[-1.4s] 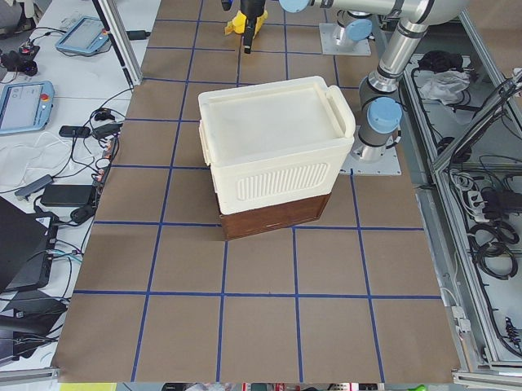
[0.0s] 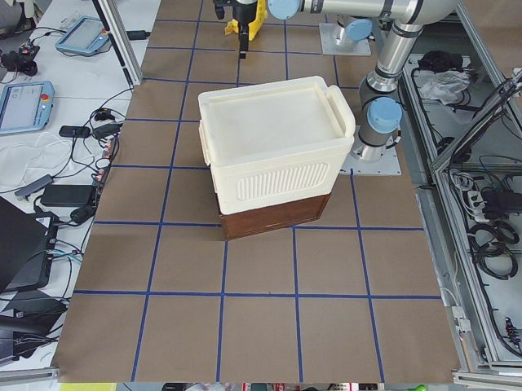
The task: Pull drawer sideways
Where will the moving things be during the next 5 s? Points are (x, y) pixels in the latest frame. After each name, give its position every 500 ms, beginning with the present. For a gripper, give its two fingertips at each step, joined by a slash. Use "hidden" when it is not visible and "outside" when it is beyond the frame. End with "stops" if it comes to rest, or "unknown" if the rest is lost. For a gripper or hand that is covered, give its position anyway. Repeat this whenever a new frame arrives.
black robot gripper: (242, 58)/(243, 53) (242, 78)/(242, 72) (241, 98)/(241, 92) (241, 118)/(240, 111) (244, 125)/(243, 118) (243, 130)/(241, 123) (241, 136)/(239, 129) (240, 139)/(239, 132) (241, 141)/(239, 133) stops

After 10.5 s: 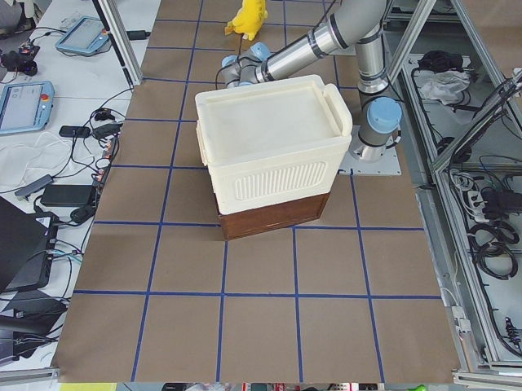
black robot gripper: (241, 139)/(240, 137) (239, 138)/(239, 136) (238, 137)/(237, 134) (237, 136)/(237, 133) (237, 134)/(237, 131) (237, 132)/(237, 130) (238, 130)/(237, 128) (238, 129)/(237, 126) (238, 127)/(237, 124) (238, 126)/(237, 121) (237, 125)/(237, 118)

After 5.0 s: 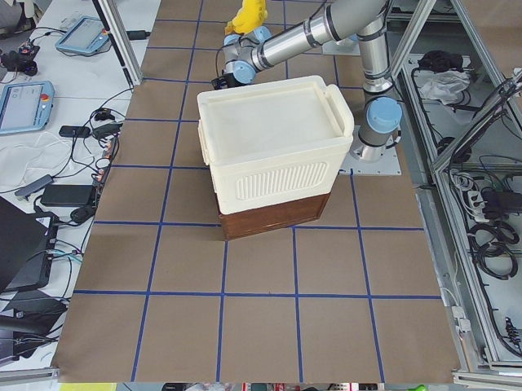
black robot gripper: (237, 125)/(237, 118) (237, 124)/(237, 118) (237, 124)/(237, 117) (237, 112)/(236, 106) (236, 97)/(235, 91) (238, 81)/(237, 75) (245, 61)/(245, 56) (249, 53)/(249, 48) (249, 51)/(249, 46) (248, 48)/(248, 44) (247, 46)/(247, 42)

